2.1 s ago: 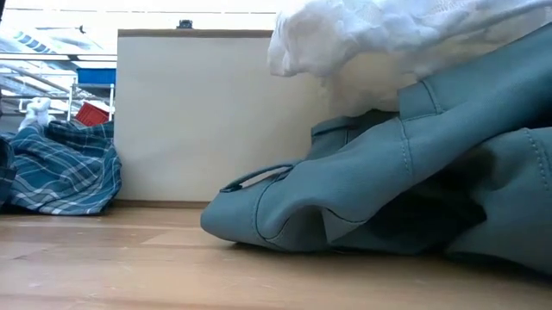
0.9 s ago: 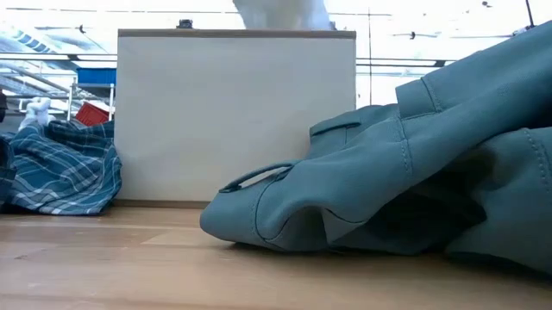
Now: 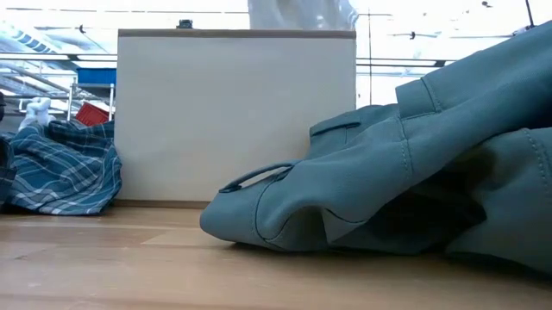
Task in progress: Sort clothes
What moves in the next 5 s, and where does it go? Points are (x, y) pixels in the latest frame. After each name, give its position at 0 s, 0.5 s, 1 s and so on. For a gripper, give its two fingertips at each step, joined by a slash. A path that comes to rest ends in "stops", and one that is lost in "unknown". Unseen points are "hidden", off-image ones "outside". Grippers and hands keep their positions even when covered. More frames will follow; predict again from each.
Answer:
white garment: (300, 17) (247, 24) (236, 47) hidden hidden hidden hidden hidden hidden hidden hidden
beige fabric bin: (236, 119) (236, 119) (238, 119) (238, 119) (242, 119) (248, 119) (250, 123) stops
left gripper: outside outside (248, 18)/(243, 17) (260, 49)/(255, 48) (259, 93)/(252, 93) (241, 133)/(235, 133) (246, 142)/(224, 138) (254, 93)/(233, 90) (235, 22)/(241, 11) outside outside

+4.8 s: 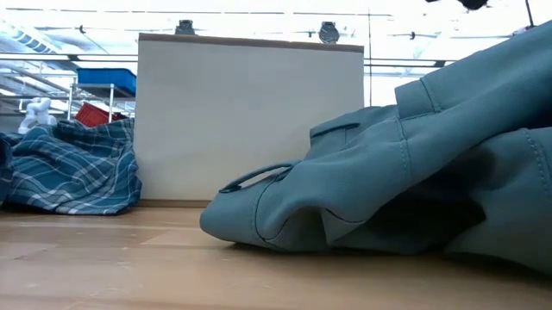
gray-green trousers: (423, 171) (422, 171) (419, 165) (421, 139) (430, 98) (456, 68) (479, 58) (480, 58) (485, 61) (472, 95) (401, 118)
left gripper: outside outside outside outside outside (198, 16)/(132, 95) (235, 24)/(157, 88) (283, 16)/(202, 85) (319, 3)/(245, 49) outside outside
right gripper: (428, 1)/(448, 0) (394, 94)/(405, 63) (390, 110)/(397, 99) (405, 62)/(410, 53) outside outside outside outside outside outside outside

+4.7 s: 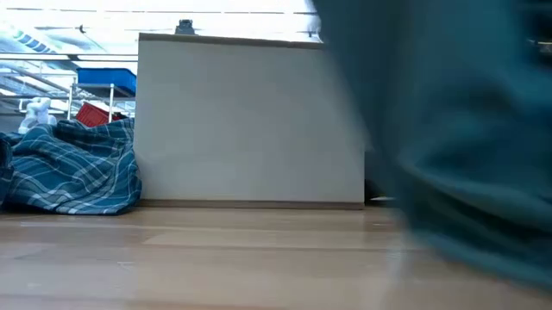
gray-green trousers: (461, 116) (360, 118) (259, 121) (245, 123) (235, 128) (267, 139) (288, 161) (289, 168) (299, 169) (296, 168) (288, 167)
left gripper: outside outside outside outside outside outside (205, 67)/(200, 71) (197, 75)/(192, 80) (215, 60)/(209, 66) (210, 65)/(204, 70) (198, 75)/(191, 81)
right gripper: outside outside outside outside outside outside (459, 112)/(455, 105) (502, 115)/(481, 93) outside outside outside

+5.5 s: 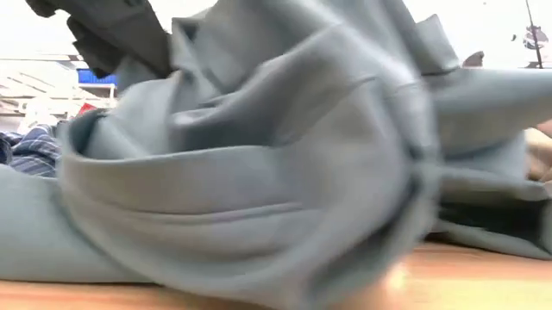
gray-green trousers: (280, 165) (257, 170) (240, 174) (240, 174) (239, 174) (238, 174) (238, 174) (238, 174) (238, 174) (216, 168) (200, 160)
left gripper: (185, 86)/(179, 91) (138, 58)/(113, 96) (98, 48)/(61, 104) (78, 86)/(47, 121) (111, 98)/(79, 125) (148, 103)/(112, 126) (178, 83)/(141, 111) (191, 51)/(160, 97) (185, 83)/(157, 107) (207, 86)/(185, 103) (203, 95)/(190, 108)
right gripper: outside outside (220, 115)/(212, 107) (223, 112)/(214, 103) (223, 111)/(214, 102) (223, 110)/(214, 102) (223, 110)/(214, 102) (223, 110)/(214, 102) (223, 110)/(214, 102) (203, 99)/(194, 90) (185, 95)/(177, 86)

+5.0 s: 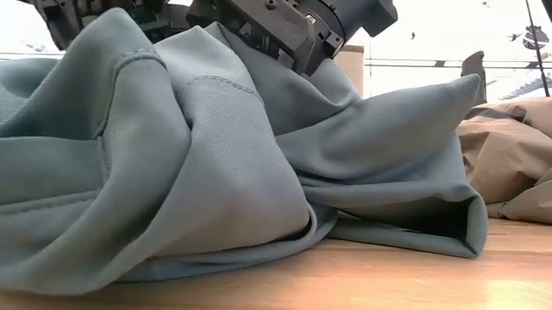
gray-green trousers: (200, 160) (199, 160) (215, 166) (234, 171) (255, 172) (250, 163) (265, 134) (334, 85) (358, 22) (295, 14) (253, 36)
left gripper: (203, 95)/(190, 108) (203, 114)/(194, 119) (210, 121)/(203, 126) (219, 121)/(213, 126) (229, 111)/(222, 117) outside outside outside outside outside outside
right gripper: (185, 95)/(177, 86) (183, 104)/(175, 95) (200, 104)/(188, 94) (230, 100)/(212, 89) (278, 93)/(245, 78) (345, 60)/(320, 44) (398, 32)/(389, 18) (414, 36)/(407, 26) (435, 32)/(431, 27) (444, 28)/(439, 25) (446, 28)/(440, 25)

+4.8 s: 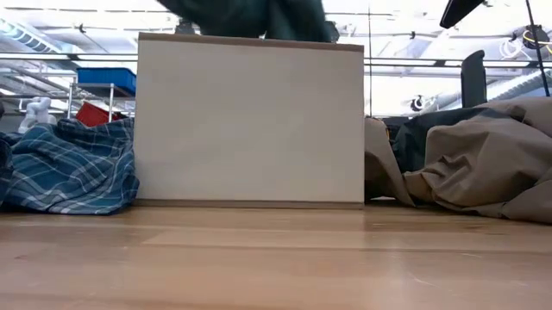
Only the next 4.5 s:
gray-green trousers: (254, 22) (251, 57) hidden hidden hidden hidden hidden hidden hidden hidden
left gripper: outside (243, 73)/(236, 76) (246, 90)/(233, 92) (250, 115)/(229, 115) (250, 103)/(229, 103) (252, 69)/(233, 69) outside outside outside outside
right gripper: (446, 28)/(441, 25) (445, 28)/(440, 26) (440, 23)/(435, 20) (436, 14)/(431, 11) (447, 15)/(442, 12) (447, 17)/(443, 13) (449, 24)/(443, 20) (450, 30)/(444, 26) (448, 30)/(442, 26) (441, 20)/(436, 16)

